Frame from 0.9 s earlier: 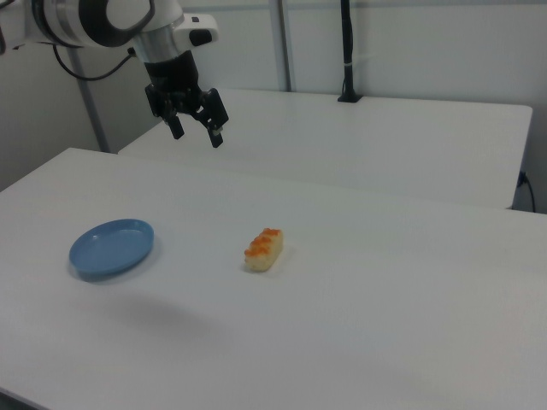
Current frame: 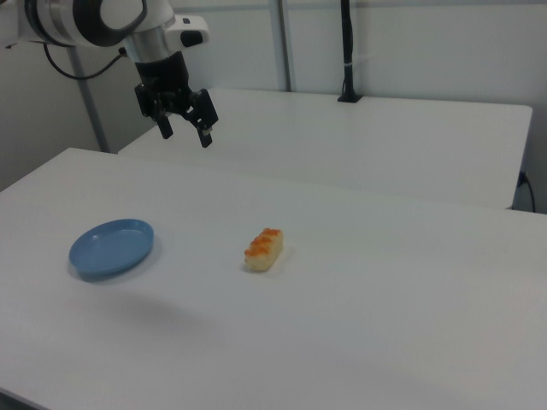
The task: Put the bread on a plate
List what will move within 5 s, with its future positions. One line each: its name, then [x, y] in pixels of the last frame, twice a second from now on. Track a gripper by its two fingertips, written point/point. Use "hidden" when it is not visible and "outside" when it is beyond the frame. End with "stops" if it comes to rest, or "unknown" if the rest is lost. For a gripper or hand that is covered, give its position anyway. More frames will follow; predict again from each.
bread with orange topping: [264, 249] [264, 249] [264, 249] [264, 249] [264, 249] [264, 249] [264, 249] [265, 250] [265, 250] [241, 243] [190, 228]
gripper: [205, 144]/[169, 137] [207, 145]/[171, 138] [205, 148]/[169, 141] [205, 149]/[169, 141] [213, 162]/[175, 154] [255, 193]/[219, 185] [272, 226]/[238, 218] [279, 241]/[246, 233] [282, 252]/[252, 245] [268, 252]/[256, 248] [220, 215]/[208, 212]

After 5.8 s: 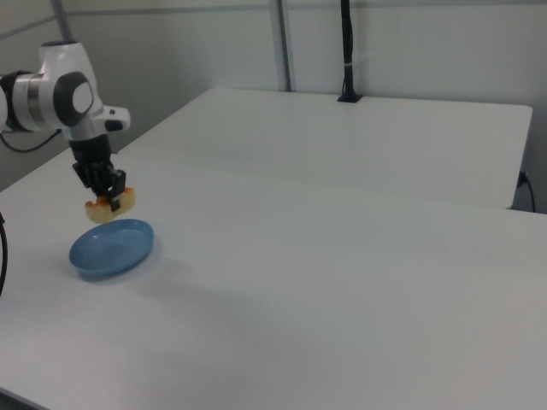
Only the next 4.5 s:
bread with orange topping: [110, 205] [114, 222] [117, 238] [116, 240] stops
gripper: [115, 209]/[105, 205] [117, 235]/[109, 231] [122, 238]/[108, 232] [127, 233]/[106, 223] [151, 187]/[126, 181] [195, 149]/[156, 148] [223, 136]/[186, 125] [207, 135]/[173, 123] [197, 147]/[164, 138] [203, 147]/[169, 137]

